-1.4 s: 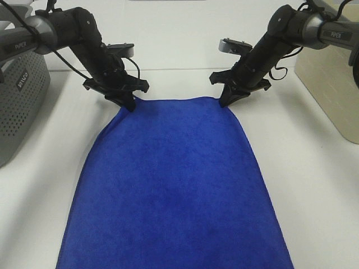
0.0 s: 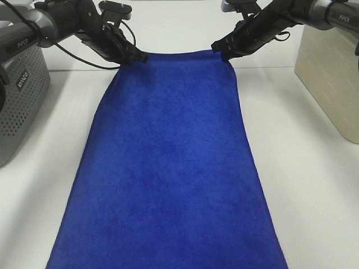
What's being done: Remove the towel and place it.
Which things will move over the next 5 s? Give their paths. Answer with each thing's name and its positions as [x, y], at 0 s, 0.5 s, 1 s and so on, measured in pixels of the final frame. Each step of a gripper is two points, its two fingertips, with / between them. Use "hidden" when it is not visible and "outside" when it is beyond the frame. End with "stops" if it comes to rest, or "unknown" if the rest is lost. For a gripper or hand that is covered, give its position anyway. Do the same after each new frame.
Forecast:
left gripper: [145, 61]/[147, 58] [143, 56]/[146, 53] [142, 56]/[145, 52] [143, 64]/[146, 60] [144, 76]/[148, 73] [139, 78]/[143, 74] [111, 65]/[124, 56] [107, 44]/[119, 38] outside outside outside
right gripper: [215, 52]/[212, 47] [214, 46]/[211, 41] [213, 47]/[210, 43] [211, 58]/[209, 54] [210, 67]/[208, 63] [212, 66]/[208, 62] [222, 63]/[211, 59] [233, 39]/[217, 43] outside outside outside

